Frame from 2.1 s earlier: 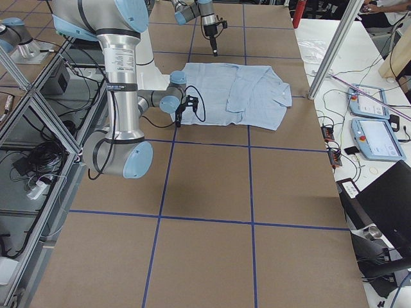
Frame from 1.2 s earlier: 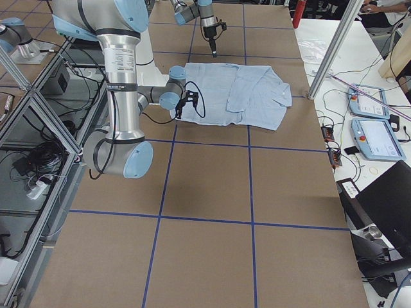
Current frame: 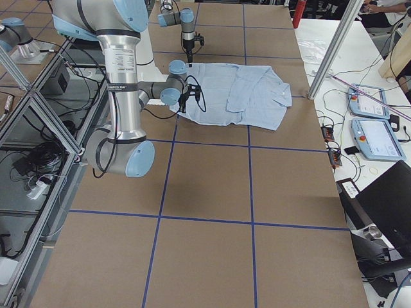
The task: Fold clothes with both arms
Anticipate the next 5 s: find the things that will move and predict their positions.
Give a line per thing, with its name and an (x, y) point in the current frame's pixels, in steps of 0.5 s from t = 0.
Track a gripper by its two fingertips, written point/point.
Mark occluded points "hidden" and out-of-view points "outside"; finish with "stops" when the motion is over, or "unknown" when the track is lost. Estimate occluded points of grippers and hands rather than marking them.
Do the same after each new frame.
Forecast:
light blue shirt: (234, 94) (236, 94) (237, 94) (239, 94) (240, 94) (243, 94) (246, 94) (249, 94) (252, 94) (256, 94) (257, 94)
robot's left gripper: (190, 64)/(191, 68) (190, 66)/(190, 67) (191, 63)/(191, 63) (193, 60)/(193, 60) (196, 58)/(196, 58) (200, 56)/(200, 56) (213, 53)/(213, 53) (234, 48)/(234, 48) (244, 50)/(244, 50) (258, 52)/(258, 52) (265, 56)/(265, 56)
robot's right gripper: (184, 112)/(184, 112) (186, 113)/(186, 113) (190, 113)/(190, 113) (192, 112)/(192, 112) (194, 108)/(194, 108) (197, 106)/(197, 106) (208, 100)/(208, 100) (227, 98)/(227, 98) (246, 98)/(246, 98) (260, 100)/(260, 100) (269, 106)/(269, 106)

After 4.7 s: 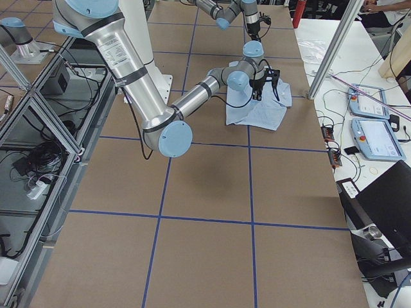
light blue shirt: (257, 94) (258, 94) (258, 95) (259, 96) (259, 96) (259, 96) (259, 96) (259, 96) (259, 96) (259, 96) (245, 100)
robot's left gripper: (262, 53)/(262, 53) (266, 58)/(266, 58) (267, 60)/(267, 60) (267, 60)/(267, 60) (267, 60)/(267, 61) (265, 57)/(269, 61) stops
robot's right gripper: (265, 102)/(265, 102) (271, 106)/(271, 107) (273, 110)/(273, 110) (272, 114)/(272, 114) (272, 114)/(271, 115) (270, 115)/(269, 125) (255, 111)/(254, 124) (239, 112)/(238, 125) (236, 117)/(235, 123) (235, 121)/(235, 121) (219, 119)/(219, 119)

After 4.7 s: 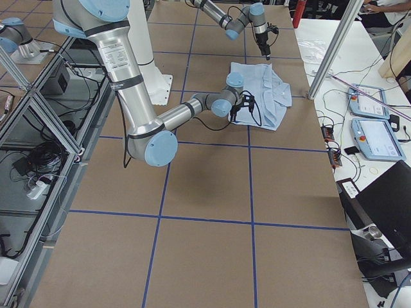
light blue shirt: (259, 96) (236, 102) (213, 108) (202, 111) (200, 111) (199, 112) (199, 112) (199, 112) (199, 112) (200, 111) (206, 109)
robot's left gripper: (264, 56)/(268, 60) (262, 54)/(266, 59) (261, 54)/(265, 58) (259, 53)/(263, 57) (253, 58)/(257, 61) (230, 69)/(234, 73) (217, 76)/(221, 81) (215, 76)/(219, 81) (214, 75)/(217, 81) (213, 77)/(216, 81) (213, 78)/(213, 78)
robot's right gripper: (233, 120)/(233, 120) (209, 118)/(209, 118) (170, 106)/(170, 106) (150, 102)/(150, 106) (163, 96)/(162, 108) (181, 91)/(180, 105) (185, 91)/(184, 106) (186, 91)/(185, 105) stops

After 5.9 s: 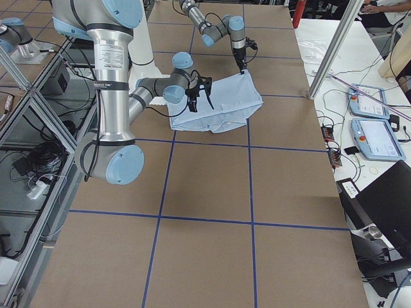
light blue shirt: (217, 104) (228, 100) (235, 97) stops
robot's left gripper: (238, 74)/(238, 74) (265, 75)/(265, 75) (273, 75)/(273, 75) (272, 72)/(274, 76) (264, 61)/(266, 67) (252, 53)/(253, 58) (248, 55)/(249, 60) stops
robot's right gripper: (197, 97)/(195, 111) (201, 97)/(199, 111) (201, 96)/(199, 110) (203, 94)/(201, 107) (202, 93)/(201, 106) (201, 89)/(201, 99) (198, 93)/(200, 102) (196, 97)/(198, 106) (196, 99)/(198, 108) (198, 102)/(201, 111) (198, 112)/(201, 121)

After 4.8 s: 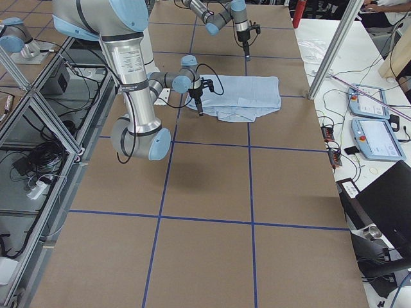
robot's left gripper: (247, 56)/(248, 61) (247, 56)/(248, 61) (235, 62)/(236, 66) (208, 67)/(209, 72) (196, 72)/(198, 78) (195, 73)/(198, 79) (193, 76)/(195, 81) stops
robot's right gripper: (199, 107)/(201, 116) (200, 116)/(202, 125) (201, 104)/(202, 114) (199, 94)/(199, 106) stops

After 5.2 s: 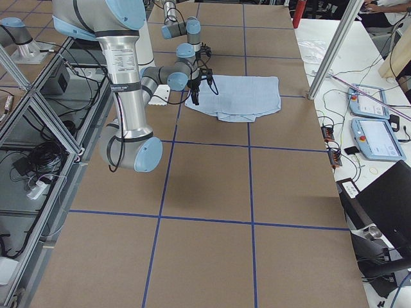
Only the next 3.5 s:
robot's right gripper: (198, 92)/(198, 104) (198, 91)/(197, 103) (193, 86)/(188, 98) (194, 89)/(185, 99) (194, 94)/(184, 102) (192, 96)/(182, 104) stops

